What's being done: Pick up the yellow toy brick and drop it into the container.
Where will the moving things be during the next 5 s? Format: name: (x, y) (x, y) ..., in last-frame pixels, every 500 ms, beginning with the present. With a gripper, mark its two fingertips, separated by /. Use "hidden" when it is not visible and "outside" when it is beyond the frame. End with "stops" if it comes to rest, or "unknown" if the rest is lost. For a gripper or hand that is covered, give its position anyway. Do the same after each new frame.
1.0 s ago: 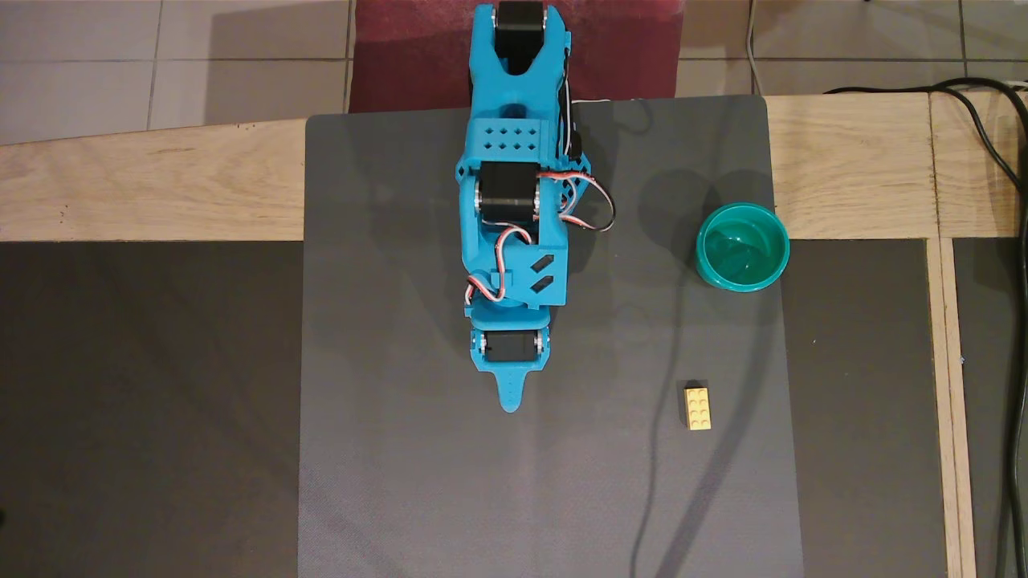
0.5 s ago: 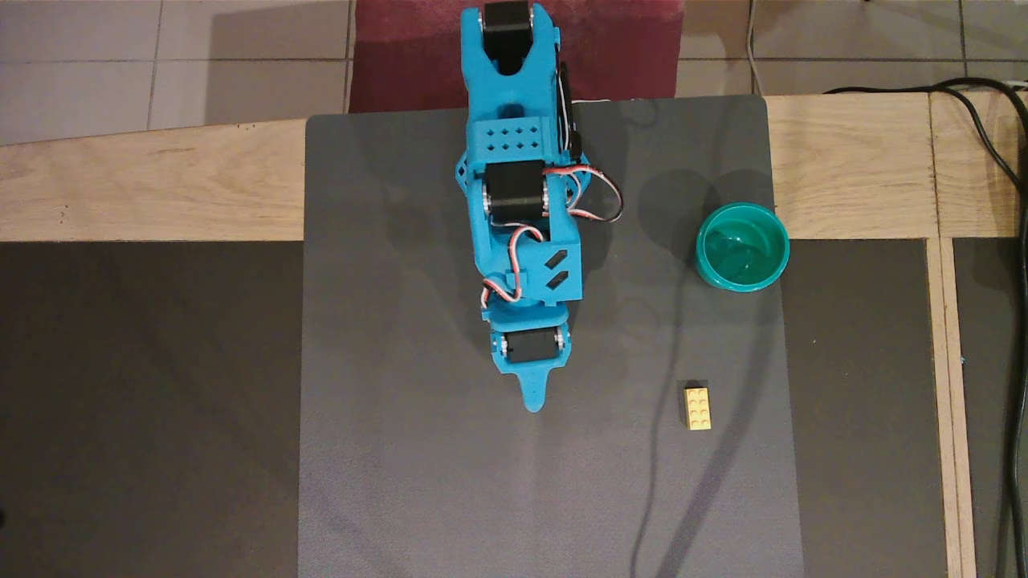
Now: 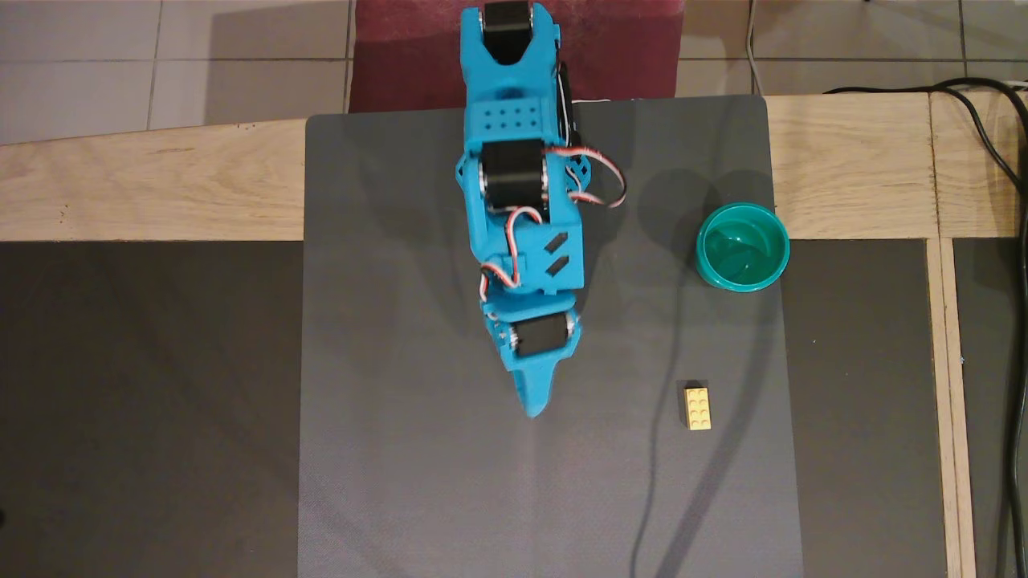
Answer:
yellow toy brick: (697, 408) (697, 408) (697, 408) (697, 408) (697, 408) (697, 408) hidden hidden hidden (677, 410) (693, 390)
blue robot gripper: (533, 416)/(530, 409) (573, 392)/(567, 387) (654, 389)/(646, 387) (682, 390)/(665, 390) (732, 356)/(694, 361) (729, 364)/(686, 369) (699, 397)/(655, 398) (702, 405)/(659, 403) (701, 400)/(665, 400) (689, 401)/(665, 399) (706, 380)/(681, 380)

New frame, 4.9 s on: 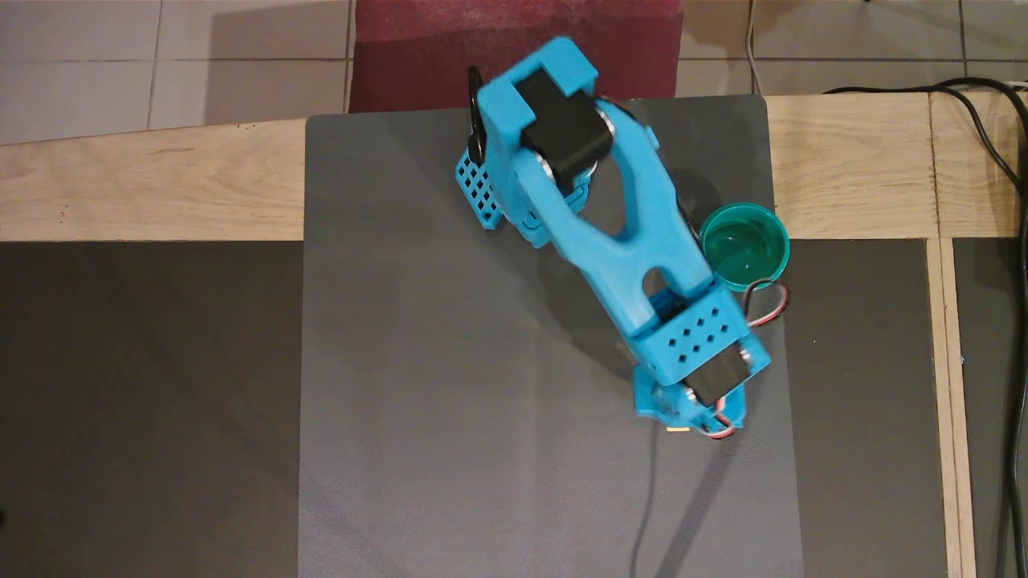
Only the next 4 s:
yellow toy brick: (678, 408) (753, 321) (768, 218) (764, 242) (738, 252) stops
blue robot gripper: (691, 398)/(667, 397) (766, 308)/(739, 313) (777, 202)/(750, 214) (775, 228)/(747, 238) (783, 227)/(747, 241) (684, 343)/(667, 341) (547, 367)/(545, 360) (520, 398)/(520, 391) (518, 413)/(518, 406)

